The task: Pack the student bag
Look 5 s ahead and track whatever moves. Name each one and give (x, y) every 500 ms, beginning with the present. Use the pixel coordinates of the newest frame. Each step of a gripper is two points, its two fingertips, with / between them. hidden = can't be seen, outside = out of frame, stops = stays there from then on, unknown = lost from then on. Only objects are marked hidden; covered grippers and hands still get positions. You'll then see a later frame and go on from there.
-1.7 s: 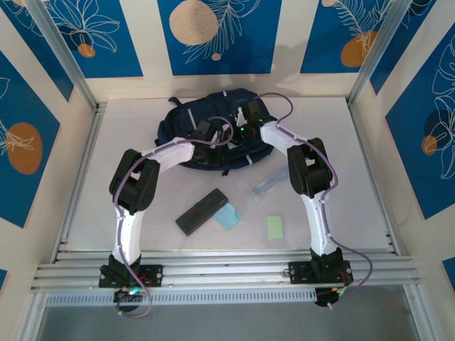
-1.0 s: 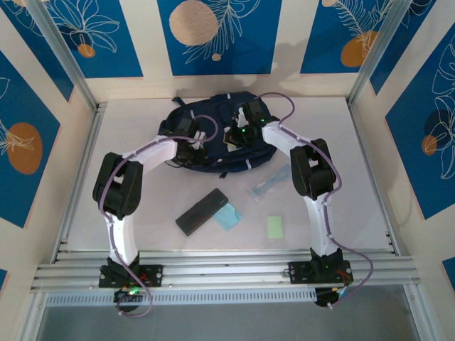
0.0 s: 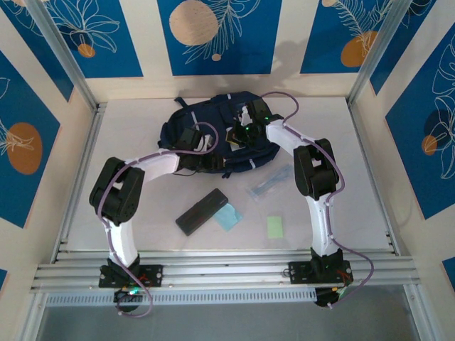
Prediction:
navy blue backpack: (220, 134) (223, 131) (224, 130) (224, 130) (225, 132) (226, 134) (230, 135) (239, 136) stops
left gripper: (224, 163)/(224, 161) (230, 158)/(229, 160) (232, 157)/(231, 160) (232, 159)/(231, 159) (225, 160)/(225, 158) (212, 159)/(212, 158) (218, 154)/(218, 153) (233, 152)/(233, 151) (224, 151)/(223, 152) (210, 153)/(208, 155) (218, 157)/(216, 158)
right gripper: (227, 137)/(228, 140) (230, 134)/(231, 137) (231, 133)/(232, 136) (231, 134)/(232, 136) (231, 135)/(232, 138) (230, 137)/(231, 140) (237, 145)/(246, 153) (240, 151)/(248, 160) (241, 152)/(243, 157) (246, 150)/(247, 152) (248, 148)/(249, 150)

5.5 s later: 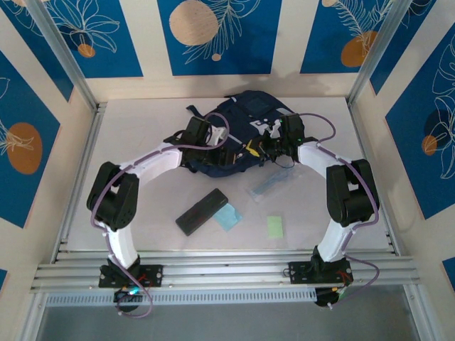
left gripper: (235, 159)/(233, 159) (243, 159)/(240, 158) (243, 161)/(240, 160) (240, 160)/(239, 159) (233, 157)/(232, 156) (232, 159)/(229, 160) (239, 162)/(236, 162) (242, 164)/(239, 163) (246, 165)/(242, 163) stops

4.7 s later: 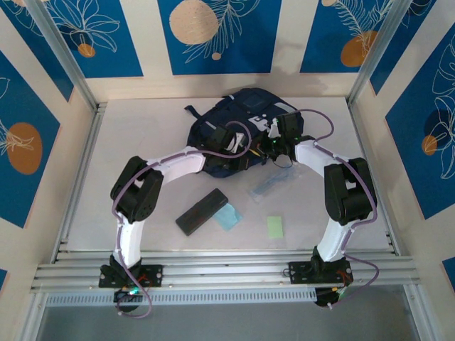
navy blue backpack: (244, 132) (244, 132) (242, 133) (241, 133) (242, 135) (242, 138) (242, 140) (242, 140) (239, 139) stops
left gripper: (247, 164)/(245, 163) (247, 161)/(245, 161) (240, 160)/(240, 158) (236, 162)/(235, 160) (237, 163)/(237, 162) (219, 168)/(219, 166) (196, 170)/(196, 167) (213, 163)/(208, 162) (232, 176)/(229, 176) (234, 175)/(232, 175) (235, 175)/(234, 175)
right gripper: (249, 147)/(250, 149) (248, 146)/(250, 148) (245, 148)/(247, 150) (242, 148)/(244, 151) (246, 151)/(247, 153) (246, 158)/(248, 161) (247, 164)/(248, 167) (246, 164)/(247, 167) (240, 164)/(241, 167) stops

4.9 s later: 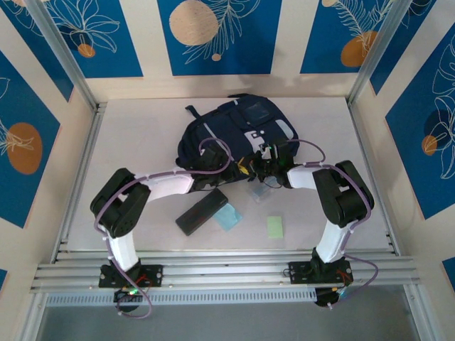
navy blue backpack: (237, 139) (237, 139) (237, 139) (238, 139) (244, 139) (249, 138) (253, 138) (254, 138) (247, 142) (239, 140) (237, 136)
left gripper: (236, 175)/(235, 175) (233, 175)/(232, 175) (229, 176)/(229, 175) (228, 175)/(228, 174) (237, 170)/(237, 169) (245, 165)/(245, 164) (251, 164)/(251, 163) (232, 159)/(232, 158) (211, 160)/(211, 159) (222, 161)/(222, 159) (236, 156)/(236, 155)
right gripper: (238, 163)/(240, 166) (238, 163)/(239, 166) (238, 163)/(239, 166) (240, 161)/(242, 165) (252, 152)/(258, 161) (263, 142)/(274, 157) (262, 151)/(270, 165) (258, 160)/(261, 167) (262, 158)/(264, 160) (273, 141)/(283, 152) (265, 148)/(280, 168)

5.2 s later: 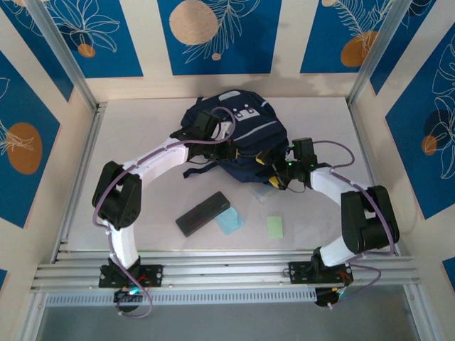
navy blue backpack: (237, 136) (238, 135) (232, 134) (229, 135) stops
left gripper: (237, 154)/(237, 153) (217, 153)/(217, 151) (183, 132)/(183, 133) (198, 157)/(195, 160) (212, 193)/(205, 195) (213, 213)/(202, 209) (215, 219)/(202, 210) (215, 221)/(202, 211) (213, 223)/(200, 213) (211, 225)/(200, 214) (212, 229)/(200, 215)
right gripper: (256, 159)/(270, 180) (259, 164)/(261, 167) (251, 163)/(253, 166) (238, 157)/(253, 168) (246, 159)/(267, 172) (249, 162)/(270, 175) (256, 161)/(275, 175) stops

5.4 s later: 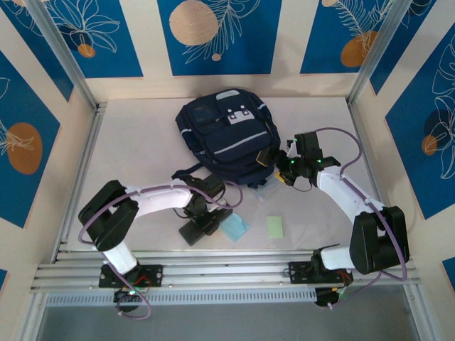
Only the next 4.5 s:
black rectangular pencil case: (206, 222) (220, 188) (230, 179) (241, 170) (292, 158) (309, 159) (308, 160) (296, 157) (252, 140) (227, 131)
left gripper: (212, 232)/(201, 216) (227, 199)/(216, 186) (238, 188)/(225, 178) (243, 185)/(232, 175) (259, 167)/(250, 163) (252, 162)/(246, 159) (246, 158)/(245, 156) (237, 135)/(237, 133) (233, 123)/(233, 121) (230, 117)/(229, 115)
right gripper: (257, 160)/(275, 175) (245, 163)/(258, 172) (240, 165)/(245, 170) (247, 158)/(250, 161) (301, 150)/(305, 156) (318, 151)/(322, 158) (317, 152)/(321, 158) (305, 149)/(308, 155) (262, 135)/(265, 140) (239, 124)/(244, 134)

